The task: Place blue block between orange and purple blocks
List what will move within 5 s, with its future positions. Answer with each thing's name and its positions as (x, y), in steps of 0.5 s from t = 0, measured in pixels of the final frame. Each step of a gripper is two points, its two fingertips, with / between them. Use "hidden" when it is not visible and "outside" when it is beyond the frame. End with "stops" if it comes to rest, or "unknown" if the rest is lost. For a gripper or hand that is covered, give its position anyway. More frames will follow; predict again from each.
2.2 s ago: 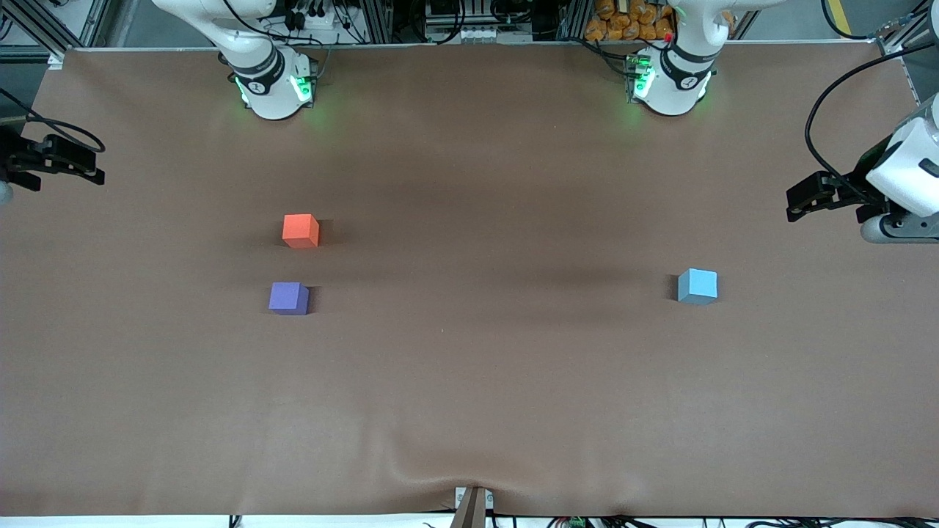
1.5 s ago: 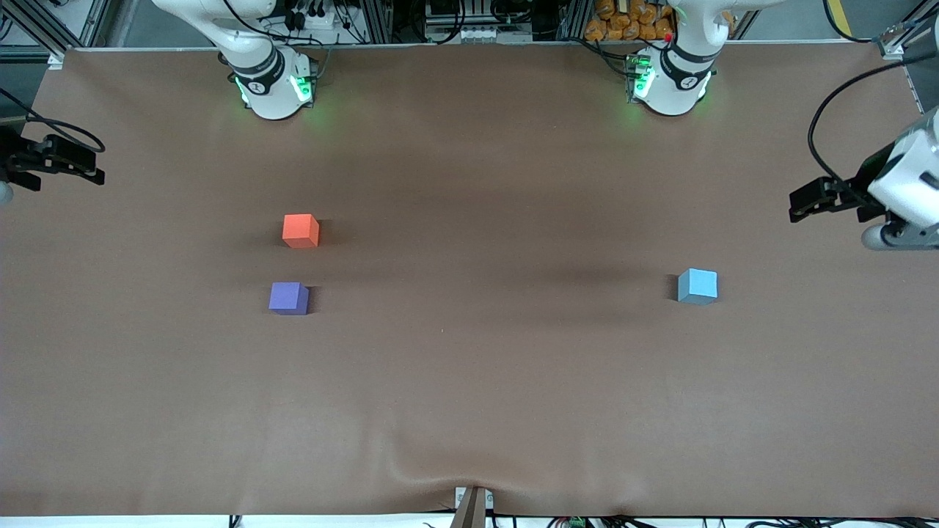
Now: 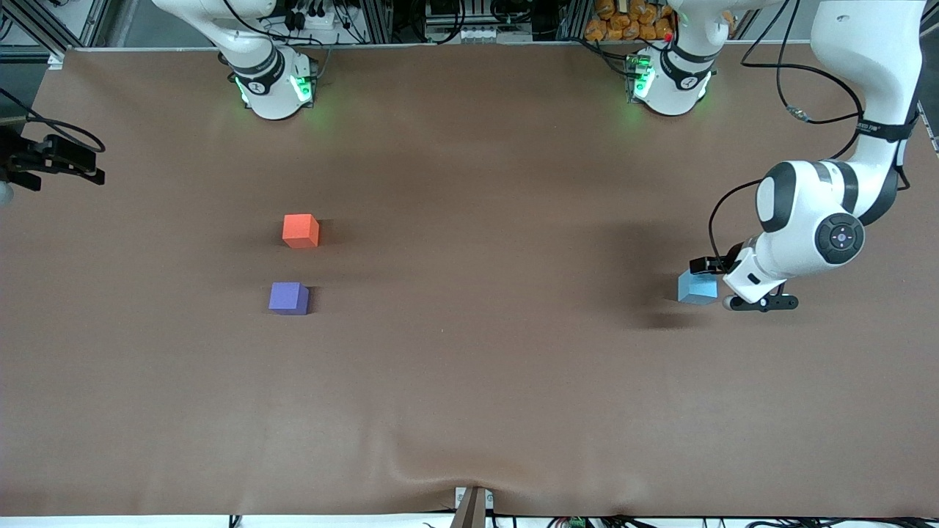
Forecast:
blue block: (698, 286) (698, 286) (698, 287) (679, 291) (607, 292) (544, 287) hidden hidden hidden (449, 258) (449, 258)
robot's left gripper: (695, 271)/(735, 269) (684, 280)/(722, 279) (684, 288)/(714, 288) (681, 290)/(704, 290) (611, 295)/(635, 294) (479, 272)/(504, 271) (435, 252)/(459, 254) (427, 256)/(465, 259) (434, 277)/(480, 279) (561, 310)/(608, 299) (696, 288)/(748, 281)
robot's right gripper: (42, 184)/(101, 179) (42, 184)/(101, 179) (42, 184)/(101, 178) (42, 184)/(101, 178) (42, 184)/(101, 179) (43, 185)/(102, 179) (43, 186)/(102, 179) (42, 187)/(102, 181) (38, 187)/(98, 181) (32, 188)/(97, 179) (67, 216)/(119, 201)

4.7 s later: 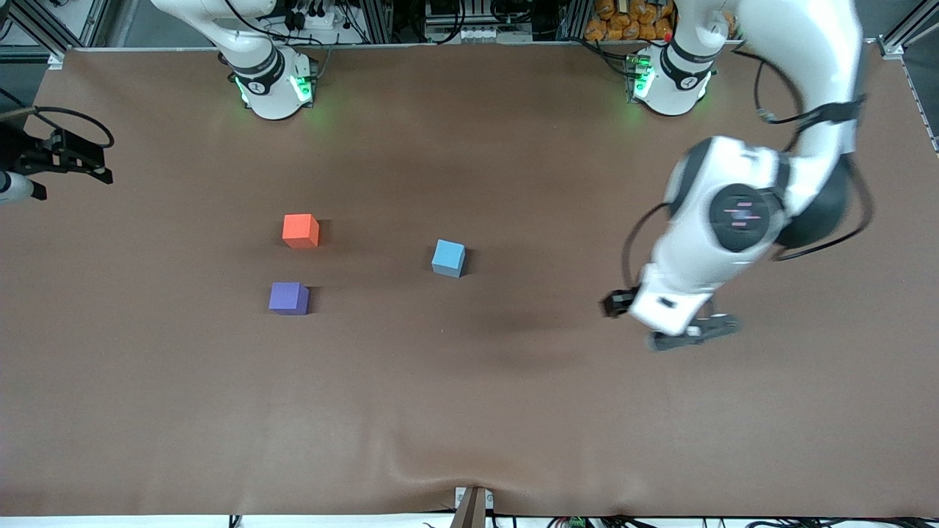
blue block: (449, 258) (449, 258) (449, 258) (449, 258) (449, 258) (449, 258) (449, 258) (402, 268) (328, 271) (275, 270) (282, 266)
robot's left gripper: (616, 313)/(664, 301) (736, 252)/(791, 249) (786, 198)/(850, 197) (793, 175)/(858, 175) (811, 166)/(878, 167) (809, 168)/(875, 169) (811, 179)/(876, 179) (816, 180)/(881, 180) (816, 185)/(881, 185) stops
robot's right gripper: (48, 194)/(109, 179) (109, 226)/(157, 212) (232, 252)/(277, 242) (348, 254)/(391, 250) (412, 252)/(452, 253) (421, 257)/(459, 261) (433, 256)/(465, 259) (404, 268)/(428, 270) (262, 274)/(287, 275) (258, 270)/(280, 271) (263, 263)/(285, 264)

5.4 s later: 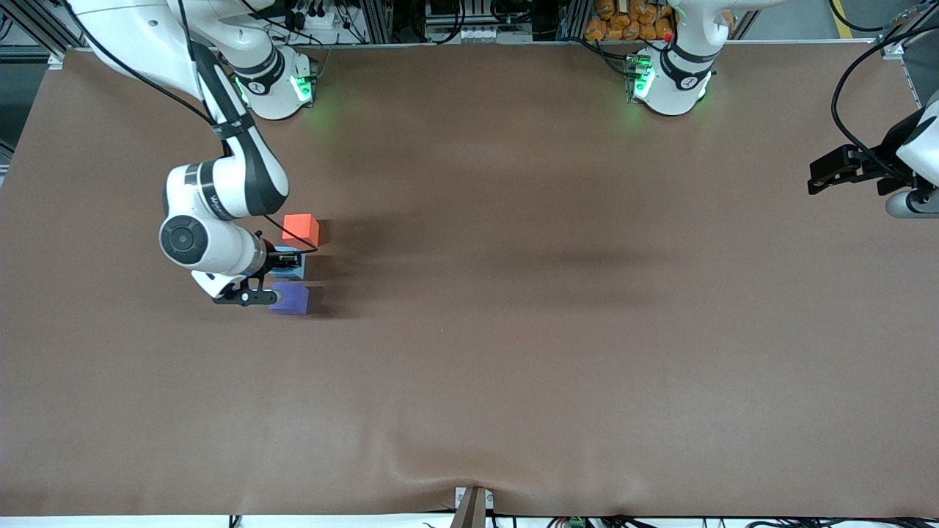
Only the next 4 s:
robot's left gripper: (812, 189)/(876, 189) (812, 189)/(876, 189) (811, 189)/(875, 189) (810, 190)/(873, 190) (813, 196)/(876, 199) (788, 196)/(850, 200) (775, 196)/(836, 199) (787, 197)/(850, 198) (797, 195)/(860, 196)
robot's right gripper: (272, 263)/(293, 263) (279, 263)/(300, 262) (281, 263)/(302, 263) (264, 262)/(303, 261) (188, 262)/(238, 263) (70, 241)/(129, 251) (16, 185)/(83, 195) (18, 178)/(85, 184) (25, 169)/(91, 173)

